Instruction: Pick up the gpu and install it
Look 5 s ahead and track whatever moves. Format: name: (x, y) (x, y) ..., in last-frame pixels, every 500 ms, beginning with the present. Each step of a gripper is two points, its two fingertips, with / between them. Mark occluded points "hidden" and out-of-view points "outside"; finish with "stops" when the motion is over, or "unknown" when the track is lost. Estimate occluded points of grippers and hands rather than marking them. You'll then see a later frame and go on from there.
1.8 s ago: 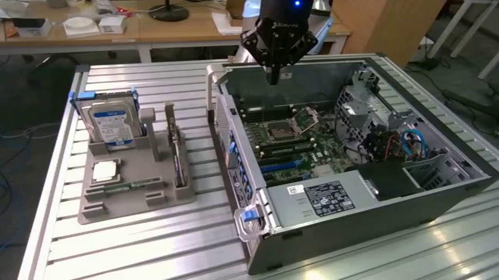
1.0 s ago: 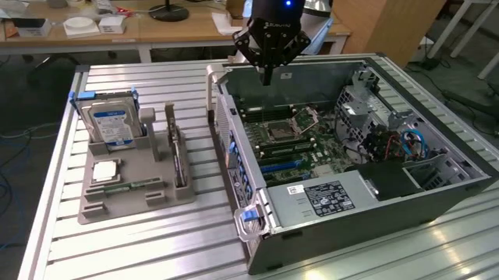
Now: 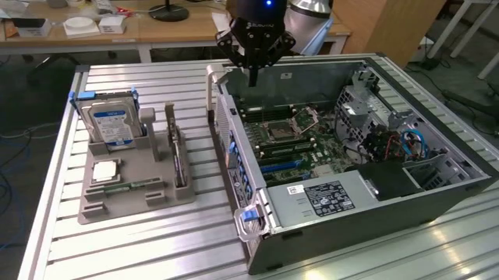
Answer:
gripper: (251, 83)/(251, 83) (243, 84)/(243, 84) (235, 85)/(235, 85) (228, 86)/(228, 86) (220, 86)/(220, 86) (212, 87)/(211, 87) (202, 88)/(202, 88) (193, 89)/(193, 89) (184, 90)/(184, 90) (176, 91)/(176, 91) (168, 92)/(168, 92)

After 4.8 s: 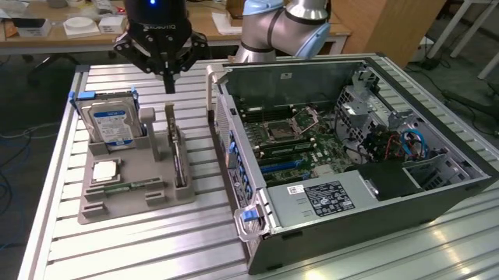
gripper: (171, 91)/(171, 91) (164, 92)/(164, 92) (161, 92)/(161, 92) (161, 92)/(161, 92) (161, 92)/(161, 92) (163, 92)/(159, 93) (169, 92)/(153, 93) (171, 92)/(151, 94) (171, 95)/(151, 97) (171, 99)/(152, 102) (172, 104)/(153, 106)

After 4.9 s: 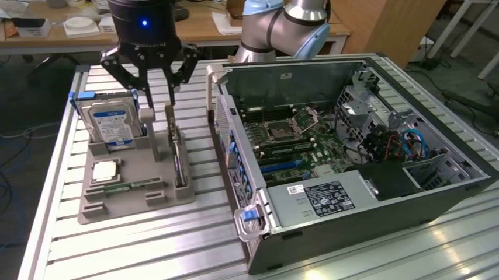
gripper: (172, 103)/(153, 105) (173, 108)/(153, 111) (173, 113)/(154, 116) (174, 117)/(155, 120) (174, 121)/(156, 124) (175, 124)/(157, 127) (176, 128)/(158, 131) (177, 134)/(159, 137) (179, 137)/(161, 140) (180, 141)/(162, 144) (182, 144)/(161, 148)

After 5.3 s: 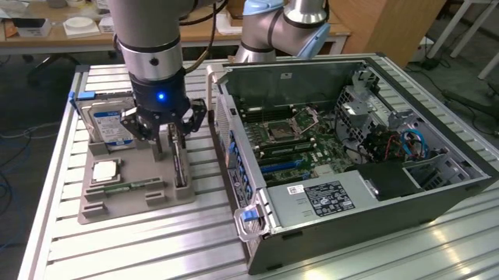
gripper: (183, 145)/(162, 149) (186, 147)/(165, 151) (187, 149)/(167, 153) (187, 151)/(167, 154) (188, 153)/(168, 156) stops

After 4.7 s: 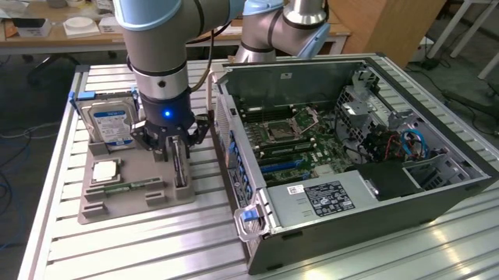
slim graphics card: (176, 153) (176, 153) (176, 153) (176, 153) (177, 153) (177, 153) (177, 153) (177, 151) (175, 147) (174, 142) (173, 137)
gripper: (188, 155)/(168, 158) (188, 155)/(168, 158) (188, 155)/(168, 158) (184, 156)/(172, 158) (182, 156)/(174, 157) (182, 156)/(174, 157) (182, 156)/(174, 157) (182, 155)/(174, 157) (181, 149)/(173, 150) (180, 144)/(172, 145) (179, 139)/(171, 140)

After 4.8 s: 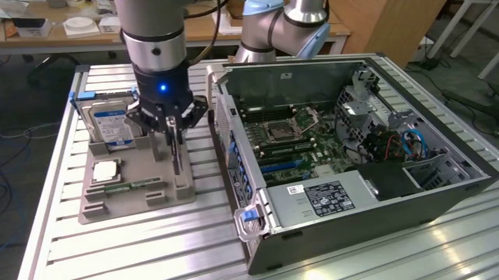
slim graphics card: (174, 139) (173, 133) (172, 126) (171, 120) (170, 112) (168, 106) (167, 99) (166, 92) (165, 84) (165, 77) (172, 74)
gripper: (180, 141)/(171, 142) (179, 135)/(170, 136) (178, 128)/(169, 129) (177, 121)/(167, 122) (176, 113)/(166, 114) (175, 106)/(165, 107) (174, 100)/(164, 101) (173, 94)/(163, 95) (172, 86)/(161, 86) (171, 78)/(160, 79) (176, 77)/(165, 77)

